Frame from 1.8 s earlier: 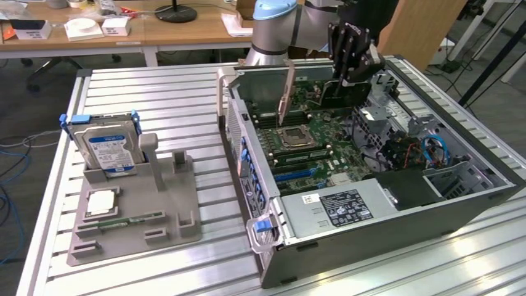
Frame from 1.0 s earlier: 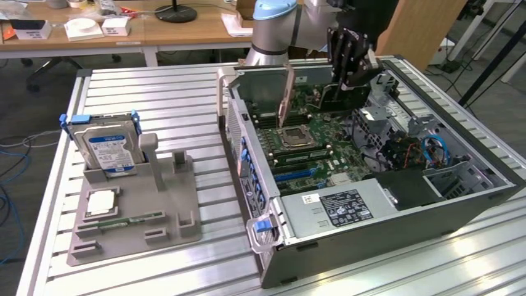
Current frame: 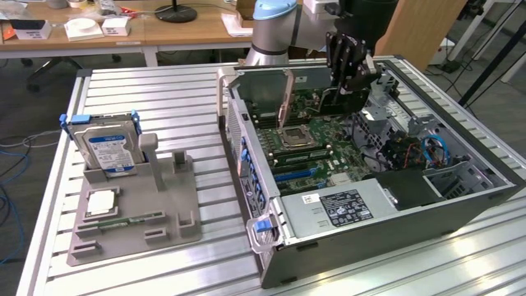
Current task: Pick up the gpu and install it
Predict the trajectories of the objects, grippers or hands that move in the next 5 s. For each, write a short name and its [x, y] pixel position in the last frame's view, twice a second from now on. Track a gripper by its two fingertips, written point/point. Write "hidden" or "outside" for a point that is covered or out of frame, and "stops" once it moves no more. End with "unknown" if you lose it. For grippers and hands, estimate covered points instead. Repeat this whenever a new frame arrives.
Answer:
graphics card with metal bracket: [325, 103] [323, 106] [322, 109] [320, 111] [319, 115] [318, 118] stops
black two-finger gripper: [344, 93]/[342, 88] [342, 96]/[340, 91] [340, 100]/[339, 95] [338, 103]/[337, 98] [337, 107]/[335, 102] [335, 110]/[333, 105] stops

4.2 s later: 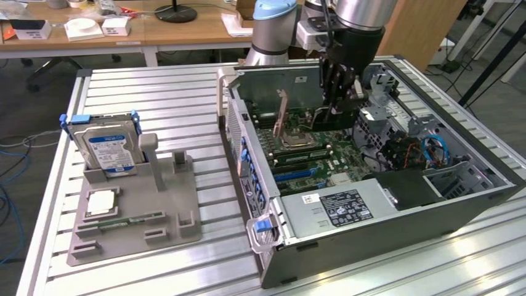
graphics card with metal bracket: [316, 120] [316, 120] [316, 121] [316, 121] [316, 122] [316, 123] [315, 126] [315, 129] [314, 131] stops
black two-finger gripper: [334, 113]/[332, 108] [334, 113]/[332, 108] [334, 114]/[332, 109] [334, 114]/[332, 109] [334, 115]/[332, 110] [333, 117]/[332, 112] [333, 120]/[331, 115] [332, 123]/[330, 118] [332, 126]/[330, 121] stops

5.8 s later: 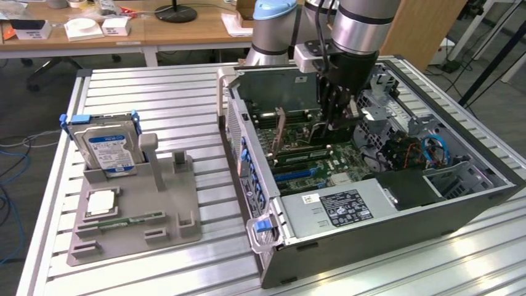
graphics card with metal bracket: [314, 135] [314, 135] [314, 136] [313, 138] [313, 139] [313, 140] [314, 141] [314, 142] [313, 144] [311, 146] [310, 149]
black two-finger gripper: [330, 129]/[329, 124] [330, 130]/[329, 125] [330, 131]/[329, 126] [330, 133]/[329, 128] [330, 134]/[329, 129] [330, 135]/[329, 130] [331, 136]/[329, 131] [331, 137]/[329, 133] [329, 140]/[328, 135] [328, 142]/[326, 137] [325, 145]/[324, 140]

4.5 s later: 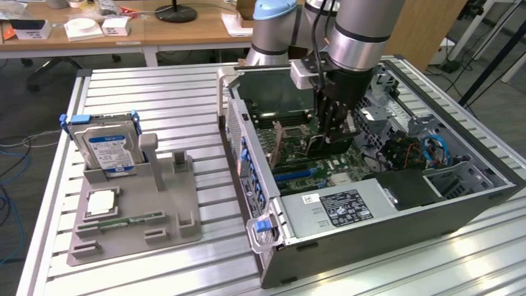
graphics card with metal bracket: [311, 146] [310, 149] [308, 151] [306, 154] [304, 155] [302, 157] [300, 158] [299, 160] stops
black two-finger gripper: [328, 142]/[326, 137] [325, 145]/[324, 140] [323, 148]/[321, 143] [321, 150]/[319, 146] [318, 152]/[317, 147] [316, 154]/[315, 149] [314, 156]/[312, 151] [312, 158]/[310, 153] stops

